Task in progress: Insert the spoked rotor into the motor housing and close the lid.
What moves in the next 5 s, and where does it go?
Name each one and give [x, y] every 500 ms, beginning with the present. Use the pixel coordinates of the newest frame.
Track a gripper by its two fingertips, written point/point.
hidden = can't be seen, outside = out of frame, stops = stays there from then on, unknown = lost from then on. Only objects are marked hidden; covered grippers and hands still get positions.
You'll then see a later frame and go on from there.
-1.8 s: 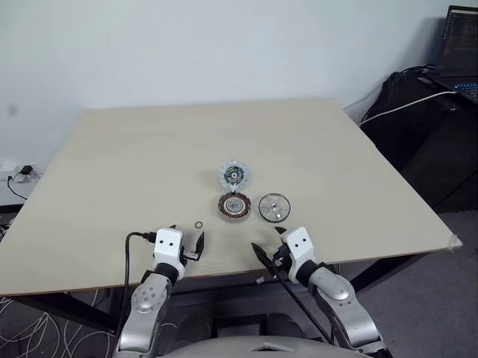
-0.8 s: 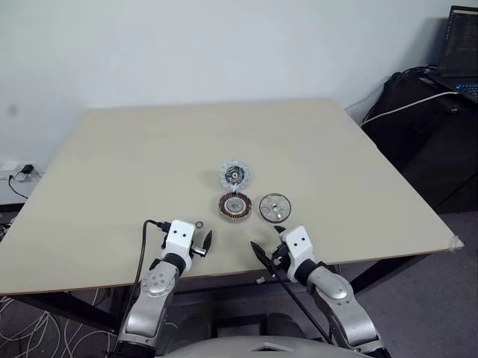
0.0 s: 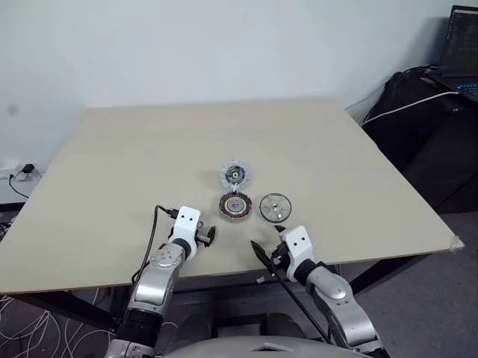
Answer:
small metal ring: [199, 225] [202, 225] [202, 225] [201, 225] [202, 221] [223, 209] [237, 204] stops
left gripper: [187, 221]/[215, 226] [192, 220]/[220, 225] [193, 220]/[220, 224] [196, 222]/[211, 224] [200, 220]/[205, 221] [220, 207]/[225, 209] [235, 203]/[240, 205] [232, 202]/[245, 207] [195, 218]/[203, 219] [187, 224]/[192, 223] [189, 226]/[194, 226]
right gripper: [250, 240]/[274, 225] [250, 240]/[274, 225] [250, 239]/[274, 225] [250, 239]/[274, 225] [250, 239]/[274, 225] [251, 239]/[275, 225] [251, 238]/[275, 224] [251, 237]/[276, 223] [252, 228]/[272, 219] [243, 213]/[254, 207] [236, 206]/[241, 202]

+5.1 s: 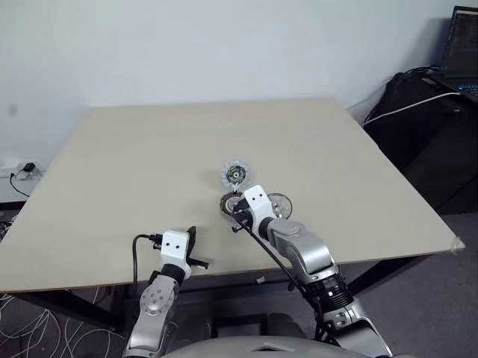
left gripper: [190, 227]/[195, 226] [196, 234]/[201, 234] stops
right gripper: [235, 207]/[240, 203] [231, 204]/[235, 201] [230, 203]/[233, 201] [228, 202]/[232, 200] [227, 202]/[231, 199] [229, 204]/[233, 201] [223, 198]/[227, 195] [273, 198]/[282, 198] [274, 202]/[280, 200] [276, 206]/[278, 202] [275, 210]/[276, 205]

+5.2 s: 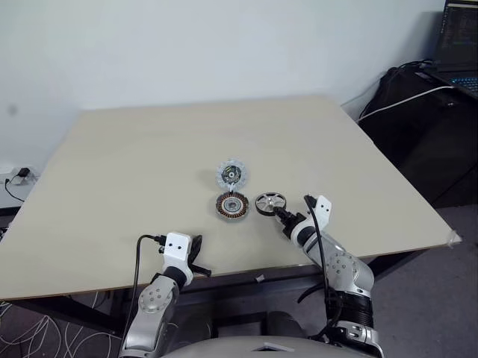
spoked rotor: [270, 204] [268, 201] [271, 188] [235, 203] [229, 202] [226, 198] [226, 197] [228, 199] stops
right gripper: [274, 211]/[276, 207] [275, 207]/[277, 203] [280, 196]/[282, 191] [248, 210]/[250, 205] [242, 209]/[243, 203] [238, 203]/[240, 198] [238, 201]/[239, 196] [240, 203]/[240, 197] [244, 200]/[243, 193] [235, 196]/[236, 190] [216, 197]/[218, 192]

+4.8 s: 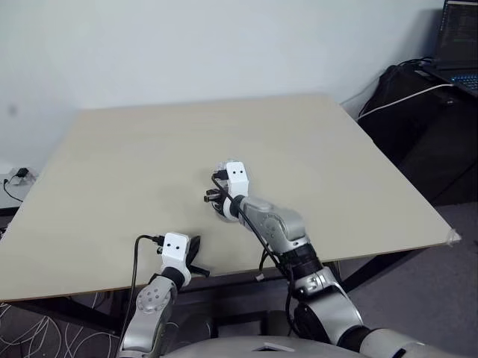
spoked rotor: [227, 201] [229, 201] [229, 203] [228, 203] [229, 204] [228, 204] [230, 204] [232, 203] [232, 203] [232, 202] [240, 202]
grey motor lid with circuit board: [231, 174] [231, 174] [230, 174] [227, 174] [229, 174] [228, 174] [230, 174] [232, 174] [237, 173] [241, 173] [258, 181]
right gripper: [214, 197]/[217, 192] [217, 197]/[220, 192] [219, 200]/[222, 196] [227, 197]/[231, 193] [221, 200]/[225, 196] [225, 200]/[230, 195] [232, 213]/[236, 194] [233, 216]/[235, 193] [233, 216]/[235, 192] [232, 215]/[235, 191] [238, 215]/[243, 190]

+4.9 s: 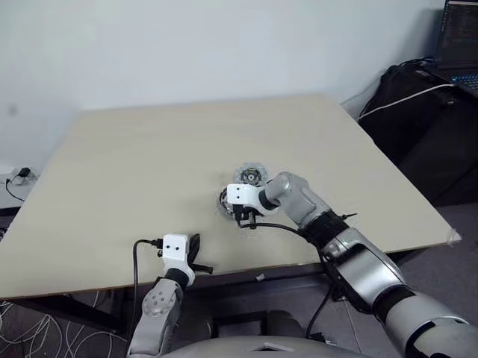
spoked rotor: [235, 201] [258, 207] [248, 215] [234, 221] stops
motor housing with copper coils: [234, 204] [256, 211] [246, 219] [233, 224] stops
grey motor lid with circuit board: [251, 177] [285, 199] [280, 220] [266, 218] [264, 216] [265, 214] [265, 210] [260, 209] [256, 209] [254, 211] [247, 212]
right gripper: [235, 213]/[239, 189] [250, 220]/[258, 193] [235, 224]/[243, 202] [215, 224]/[226, 209] [210, 185]/[223, 174] [231, 194]/[242, 185] [258, 218]/[264, 210] [265, 218]/[270, 212] [270, 217]/[276, 210] [263, 222]/[270, 216] [251, 225]/[261, 218]

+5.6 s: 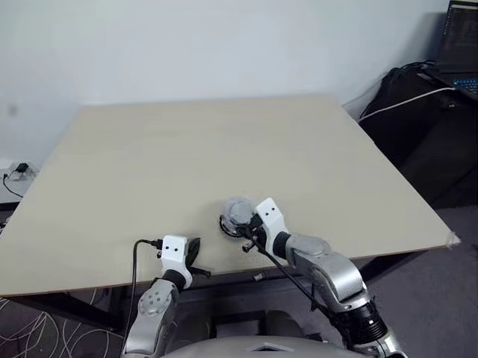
grey motor lid with circuit board: [239, 214] [238, 215] [238, 215] [237, 216] [237, 222] stops
right gripper: [238, 229]/[249, 221] [230, 220]/[246, 203] [227, 220]/[244, 201] [229, 220]/[245, 204] [230, 227]/[244, 209] [228, 229]/[241, 210] [227, 229]/[240, 211] stops

